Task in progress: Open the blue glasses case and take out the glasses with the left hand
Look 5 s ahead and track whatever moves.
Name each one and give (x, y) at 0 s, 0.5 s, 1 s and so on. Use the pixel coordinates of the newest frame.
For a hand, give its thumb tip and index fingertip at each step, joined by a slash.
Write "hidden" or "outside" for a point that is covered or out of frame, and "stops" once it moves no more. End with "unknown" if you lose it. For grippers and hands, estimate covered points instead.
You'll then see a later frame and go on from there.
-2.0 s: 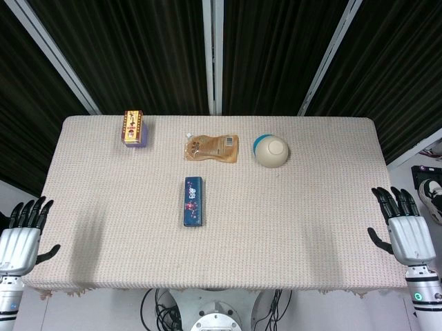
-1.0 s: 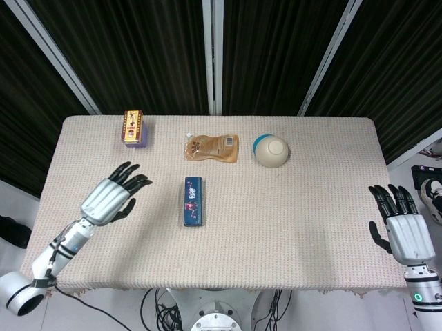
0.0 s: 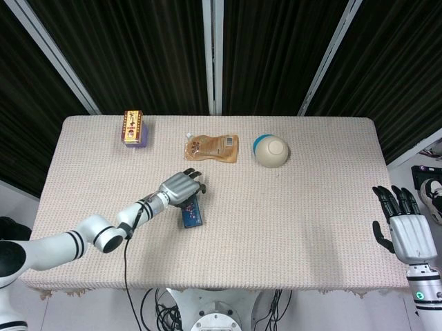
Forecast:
blue glasses case: (189, 203) (171, 213) (171, 213) (171, 213) (171, 213) (171, 213) (170, 211) (168, 209) (167, 201) stops
left robot hand: (185, 202)/(204, 192) (158, 214)/(171, 199) (164, 221)/(183, 197) (168, 222)/(184, 198) (169, 222)/(183, 200) (168, 221)/(182, 200) (168, 219)/(180, 200) (167, 217)/(176, 197) (161, 197)/(171, 181) (164, 193)/(173, 183) (175, 217)/(186, 205)
right robot hand: (375, 221)/(374, 188) (369, 221)/(366, 187) (366, 220)/(363, 187) (367, 220)/(363, 187) (367, 220)/(364, 187) (368, 221)/(365, 187) (368, 221)/(366, 188) (367, 221)/(365, 188) (371, 223)/(368, 190) stops

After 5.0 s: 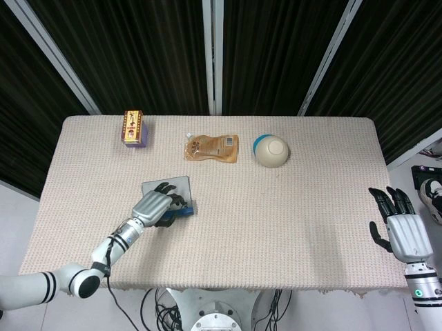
blue glasses case: (167, 199) (178, 210) (178, 211) (181, 210) (192, 207) (194, 207) (189, 208) (176, 210) (166, 207) (166, 207) (165, 212)
thin-framed glasses: (168, 208) (171, 221) (170, 221) (171, 217) (180, 208) (183, 207) (179, 207) (168, 201) (164, 195) (164, 195) (166, 200)
left robot hand: (175, 217)/(186, 205) (178, 234)/(189, 225) (159, 230)/(174, 204) (154, 215)/(169, 182) (169, 199)/(186, 166) (182, 209)/(199, 176) (174, 214)/(192, 186) (160, 208)/(177, 176) (152, 194)/(165, 162) (159, 194)/(167, 176) (164, 201)/(172, 187)
right robot hand: (372, 222)/(369, 189) (369, 223)/(367, 190) (368, 221)/(366, 188) (373, 222)/(370, 189) (380, 224)/(379, 190) stops

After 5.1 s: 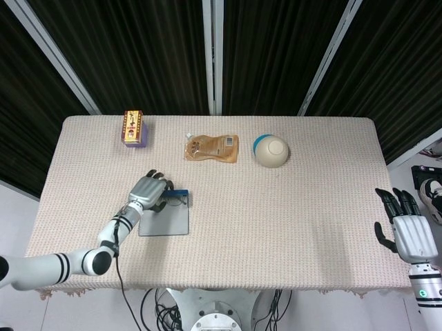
blue glasses case: (164, 213) (164, 215) (164, 215) (166, 212) (176, 199) (173, 193) stops
thin-framed glasses: (166, 201) (166, 203) (166, 203) (169, 201) (177, 189) (175, 190) (175, 203) stops
left robot hand: (165, 202)/(173, 189) (164, 201)/(171, 190) (163, 200)/(167, 191) (164, 198)/(168, 188) (170, 186)/(173, 176) (170, 180)/(175, 169) (172, 179)/(182, 160) (172, 197)/(180, 183) (170, 206)/(176, 195) (172, 207)/(177, 197) (173, 207)/(176, 201)

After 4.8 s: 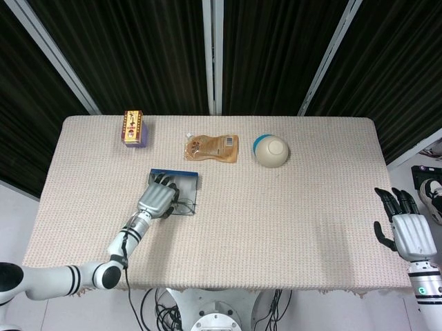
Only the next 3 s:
thin-framed glasses: (175, 205) (174, 205) (172, 207) (169, 211) (150, 220) (140, 232) (141, 242)
left robot hand: (173, 208)/(176, 200) (173, 207)/(175, 201) (172, 207)/(173, 203) (166, 211)/(168, 207) (146, 222)/(148, 217) (136, 237)/(140, 217) (139, 247)/(148, 208)

